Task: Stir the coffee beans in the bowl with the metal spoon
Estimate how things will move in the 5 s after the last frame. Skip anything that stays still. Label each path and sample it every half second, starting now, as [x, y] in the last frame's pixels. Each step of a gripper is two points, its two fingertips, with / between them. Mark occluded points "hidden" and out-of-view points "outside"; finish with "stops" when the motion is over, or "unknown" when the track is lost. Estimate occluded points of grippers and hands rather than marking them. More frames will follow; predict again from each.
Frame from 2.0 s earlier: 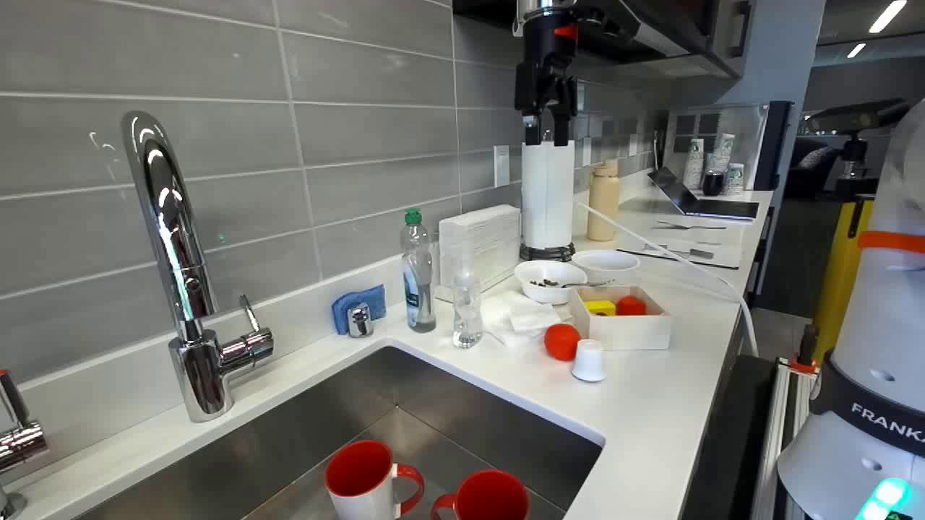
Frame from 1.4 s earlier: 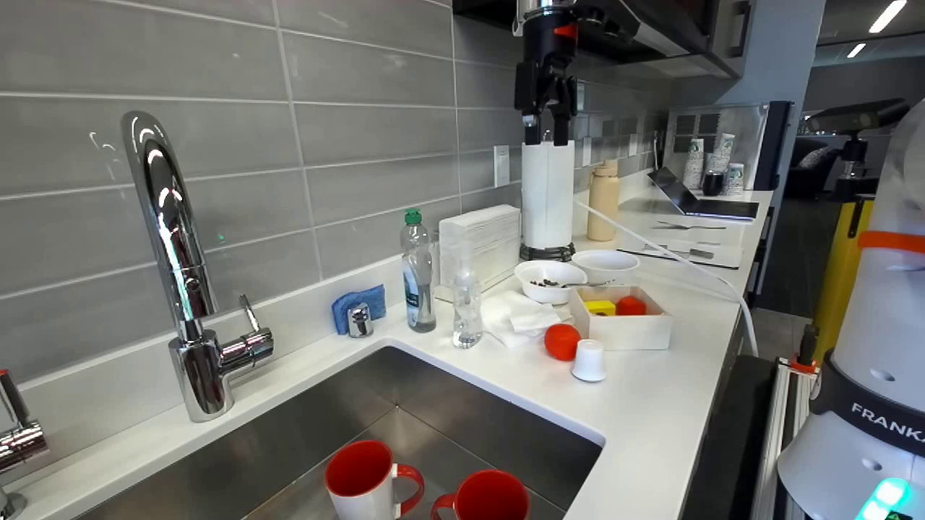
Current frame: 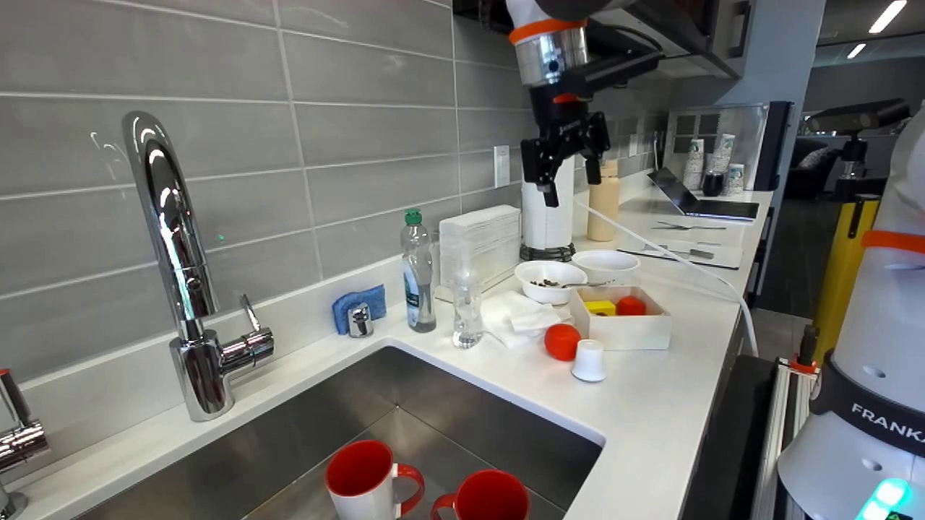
metal spoon: [556, 283] [556, 283] [556, 283] [556, 283] [559, 283] [565, 284] [581, 276] [577, 265] [609, 261] [628, 255] [617, 243]
gripper: [594, 184]/[556, 206] [625, 201]/[589, 233] [649, 225]/[619, 265] [633, 246]/[606, 285] [613, 256]/[589, 294] [610, 267]/[596, 289] [604, 278]/[602, 280] [596, 270]/[595, 271] [609, 260]/[608, 261] [660, 260]/[658, 261] [632, 235]/[630, 236]

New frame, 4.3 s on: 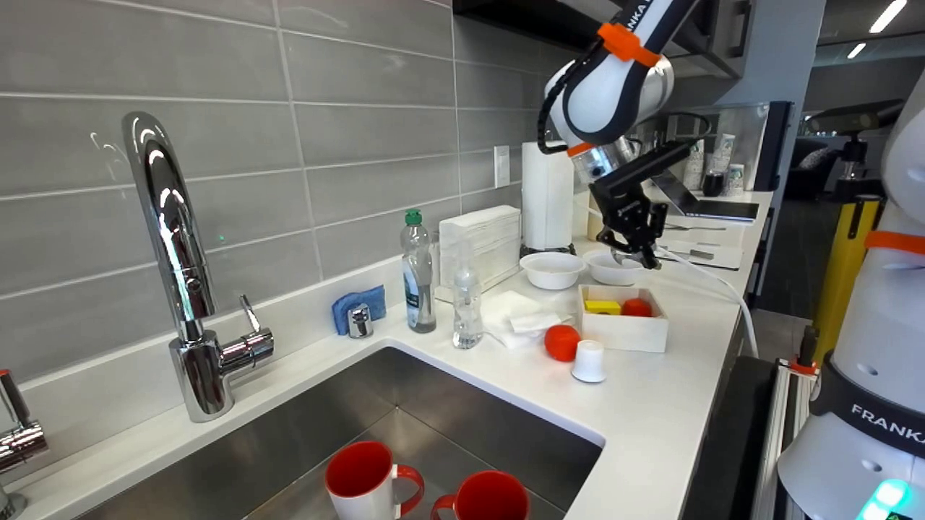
metal spoon: [632, 259] [621, 247] [610, 236] [606, 233] [608, 244] [602, 254] [613, 264] [629, 261] stops
gripper: [650, 264]/[648, 266] [646, 241]/[644, 241] [611, 233]/[609, 233] [623, 236]/[621, 235] [623, 247]/[621, 246] [609, 258]/[607, 257] [625, 262]/[623, 262] [648, 250]/[646, 250] [639, 259]/[637, 259] [630, 255]/[628, 255] [639, 255]/[637, 255]

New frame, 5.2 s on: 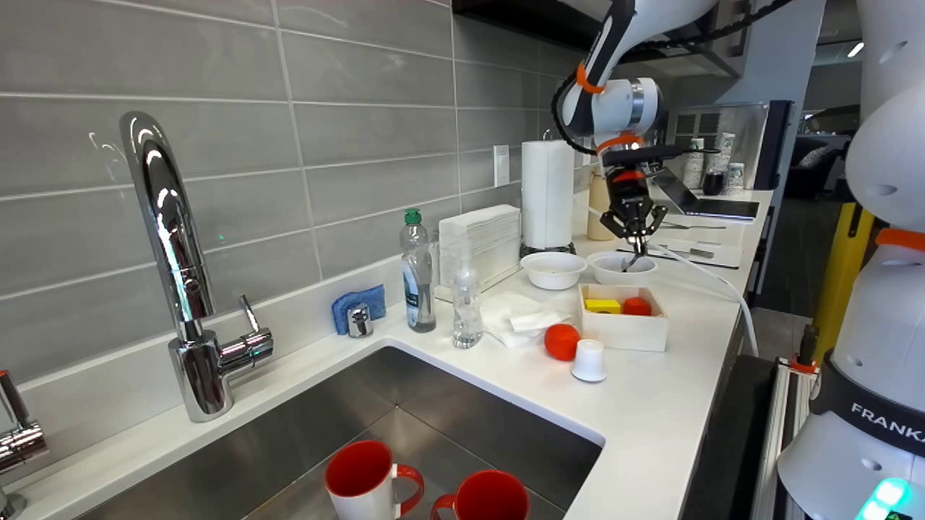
metal spoon: [632, 261] [623, 262] [614, 263] [612, 264] [617, 265] [601, 263] [602, 263] [615, 265] [604, 269] [599, 266] [594, 264]
white bowl: [552, 270] [548, 270] [543, 269] [540, 269] [538, 269] [533, 269] [530, 269] [529, 269] [516, 272] stops
white bowl: [622, 269] [616, 269] [611, 269] [607, 269] [606, 269] [599, 268] [597, 267] [599, 266] [584, 272] stops
gripper: [645, 256]/[643, 256] [634, 257]/[632, 257] [618, 260]/[616, 260] [633, 260]/[631, 261] [638, 259]/[637, 260] [621, 260]/[619, 260] [624, 264]/[623, 264] [647, 262]/[645, 262] [630, 265]/[629, 266] [612, 266]/[611, 266] [612, 266]/[611, 267]

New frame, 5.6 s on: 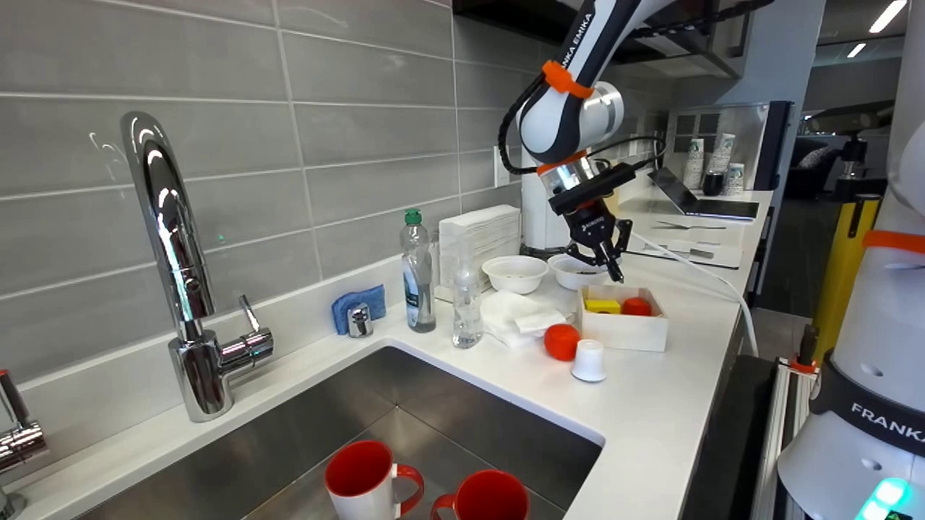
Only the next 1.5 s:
gripper: [619, 278]/[617, 279] [625, 283]/[623, 284] [609, 283]/[607, 284] [601, 290]/[599, 291]

